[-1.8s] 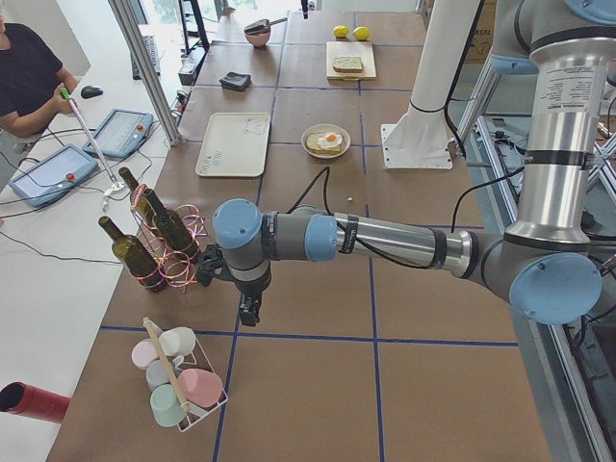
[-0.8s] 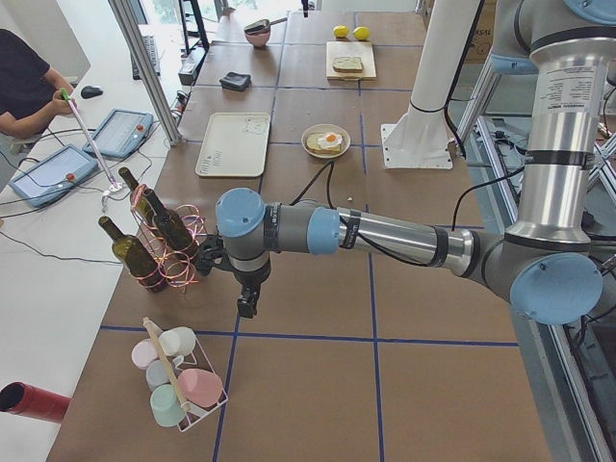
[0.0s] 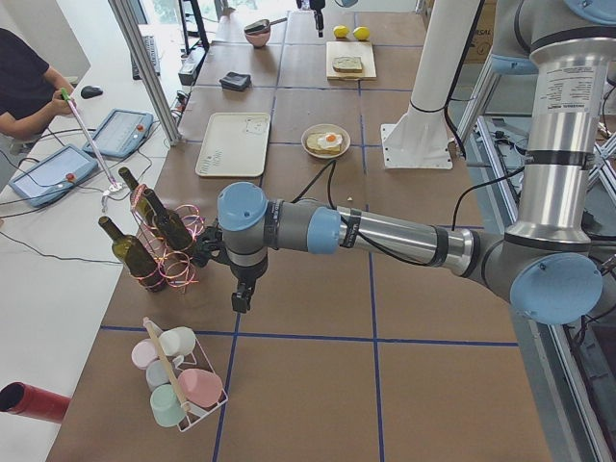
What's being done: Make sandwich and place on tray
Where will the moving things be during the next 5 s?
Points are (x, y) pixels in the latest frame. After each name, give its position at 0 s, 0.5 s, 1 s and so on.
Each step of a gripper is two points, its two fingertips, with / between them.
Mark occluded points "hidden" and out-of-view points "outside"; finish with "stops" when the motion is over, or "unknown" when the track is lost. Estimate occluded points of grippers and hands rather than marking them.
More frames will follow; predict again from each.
top bread slice: (347, 64) (347, 64) (347, 64) (347, 64) (347, 64) (347, 64) (348, 64) (350, 65) (344, 81) (335, 102) (326, 123)
robot's left gripper: (246, 307)/(258, 274) (245, 306)/(258, 274) (244, 305)/(258, 273) (242, 303)/(256, 271) (242, 300)/(256, 268) (241, 299)/(256, 267) (241, 297)/(255, 265) (240, 296)/(255, 265) (240, 297)/(255, 265) (236, 295)/(252, 264) (235, 291)/(252, 260)
robot's right gripper: (324, 45)/(322, 38) (337, 53)/(335, 47) (343, 61)/(341, 54) (345, 65)/(345, 61) (347, 66)/(347, 63) (347, 65)/(347, 65) (348, 64)/(348, 64) (351, 64)/(351, 64) (336, 75)/(336, 75) (320, 102)/(320, 102) (321, 124)/(321, 123)

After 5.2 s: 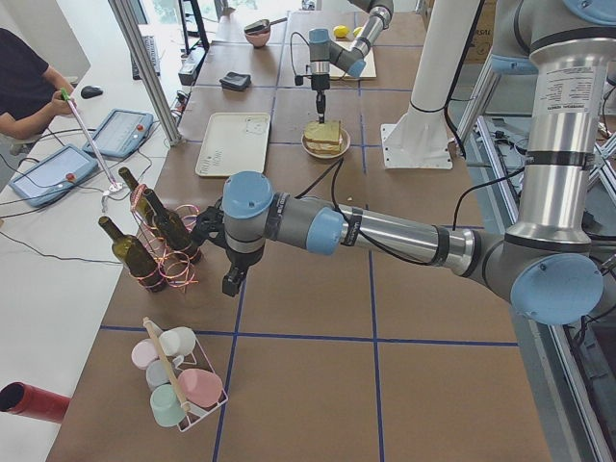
robot's left gripper: (235, 290)/(252, 260) (235, 290)/(252, 260) (236, 289)/(253, 259) (243, 269)/(259, 240) (270, 224)/(278, 197) (304, 186)/(305, 169) (331, 165)/(330, 153) (330, 163)/(329, 153) (330, 162)/(329, 155) stops
robot's right gripper: (323, 127)/(323, 126) (325, 129)/(326, 129) (326, 131)/(326, 131) (325, 131)/(326, 128) (316, 117)/(319, 115) (308, 105)/(311, 103) stops

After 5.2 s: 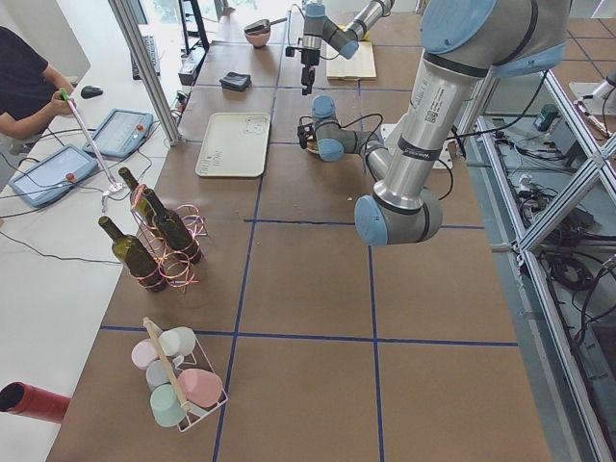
top bread slice: (324, 136) (282, 126) (240, 118) (235, 126) (231, 131) stops
round beige plate: (325, 142) (285, 132) (245, 123) (240, 131) (237, 137) stops
bread slice with fried egg: (325, 142) (284, 133) (243, 124) (238, 132) (235, 138) stops
robot's left gripper: (328, 157)/(328, 156) (309, 141)/(308, 140) (267, 133)/(266, 132) (253, 141)/(253, 140) (255, 144)/(254, 142) (258, 145)/(255, 140) (273, 172)/(272, 167) (266, 239)/(269, 233) (237, 295)/(244, 283) (254, 321)/(268, 286) (264, 325)/(277, 290)
robot's right gripper: (306, 101)/(310, 99) (301, 81)/(305, 80) (296, 69)/(301, 69) (296, 70)/(301, 70) (295, 71)/(300, 71) (294, 70)/(299, 69) (286, 47)/(290, 43) (290, 15)/(289, 8) (293, 15)/(291, 7) (294, 26)/(293, 19) (300, 18)/(298, 12)

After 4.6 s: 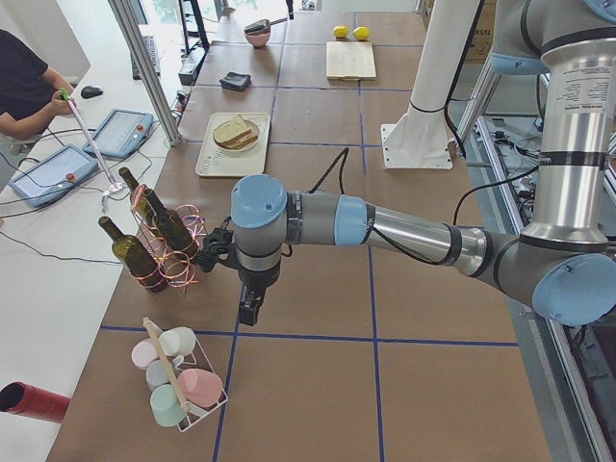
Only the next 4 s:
robot's left gripper: (258, 323)/(271, 287) (265, 326)/(278, 291) (267, 324)/(280, 290) (270, 323)/(283, 290) (272, 327)/(284, 293) (272, 324)/(285, 291) (272, 317)/(284, 284) (271, 318)/(280, 284) (265, 319)/(275, 285)
robot's right gripper: (295, 25)/(293, 18) (300, 16)/(299, 11) (301, 15)/(300, 10) (303, 15)/(301, 10) (305, 15)/(303, 9) stops

